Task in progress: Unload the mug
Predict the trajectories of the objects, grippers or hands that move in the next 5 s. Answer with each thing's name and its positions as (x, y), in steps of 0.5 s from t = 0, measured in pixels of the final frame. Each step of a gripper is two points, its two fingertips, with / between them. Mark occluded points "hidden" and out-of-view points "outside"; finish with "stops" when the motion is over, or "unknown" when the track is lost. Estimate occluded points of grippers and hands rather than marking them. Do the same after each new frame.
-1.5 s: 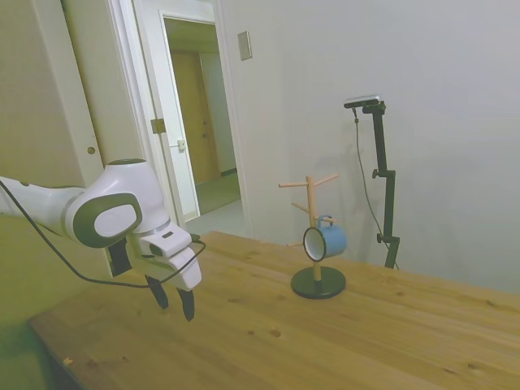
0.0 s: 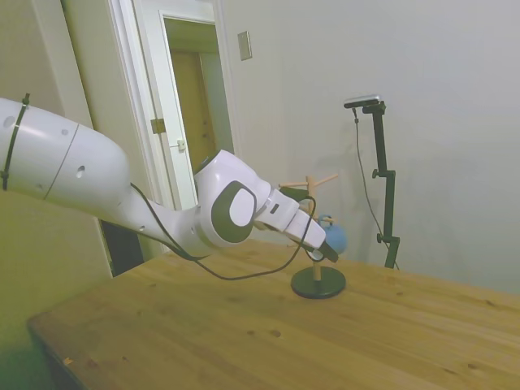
blue enamel mug: (325, 241) (325, 241) (325, 241) (325, 241) (326, 240) (323, 240) (321, 239) (322, 236) (325, 267) (313, 290) (277, 301)
gripper: (335, 259)/(313, 249) (347, 261)/(326, 251) (354, 264)/(332, 254) (346, 261)/(328, 252) (338, 256)/(330, 252) (333, 250)/(333, 250) (331, 246)/(331, 246) (334, 243)/(334, 243) (365, 265)/(365, 265) (293, 304)/(293, 304) (212, 316)/(212, 316)

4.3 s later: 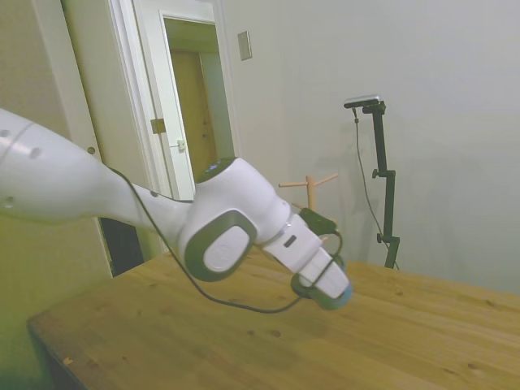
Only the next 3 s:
blue enamel mug: (327, 286) (291, 296) (255, 307) (227, 316) stops
gripper: (349, 292)/(349, 292) (222, 315)/(222, 315) (229, 315)/(229, 315) (241, 320)/(241, 320) (242, 323)/(242, 323) (244, 326)/(240, 323) (245, 297)/(232, 290)

